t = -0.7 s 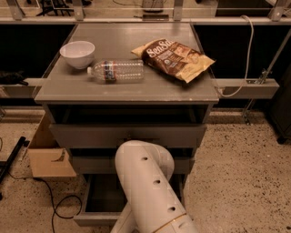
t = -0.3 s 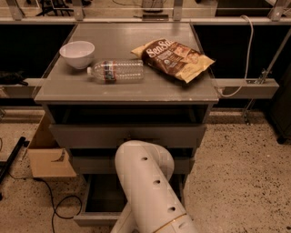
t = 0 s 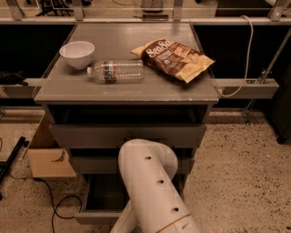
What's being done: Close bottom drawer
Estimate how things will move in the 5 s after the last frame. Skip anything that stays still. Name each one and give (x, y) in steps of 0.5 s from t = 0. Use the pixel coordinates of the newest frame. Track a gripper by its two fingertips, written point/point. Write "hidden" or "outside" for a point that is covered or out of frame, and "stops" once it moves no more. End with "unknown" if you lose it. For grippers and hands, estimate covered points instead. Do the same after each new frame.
gray drawer: (135, 197) (135, 190) (135, 187) (135, 185) (135, 184) (135, 180) (135, 179) (135, 177) stops
robot gripper: (143, 221)/(153, 221) (142, 213)/(152, 213) (141, 208)/(151, 208) (140, 206)/(150, 206) (139, 203)/(149, 203) (138, 197)/(148, 197) (140, 196)/(150, 196) (136, 192)/(146, 192) (135, 192)/(145, 192) (134, 191)/(144, 191) (133, 190)/(143, 190)

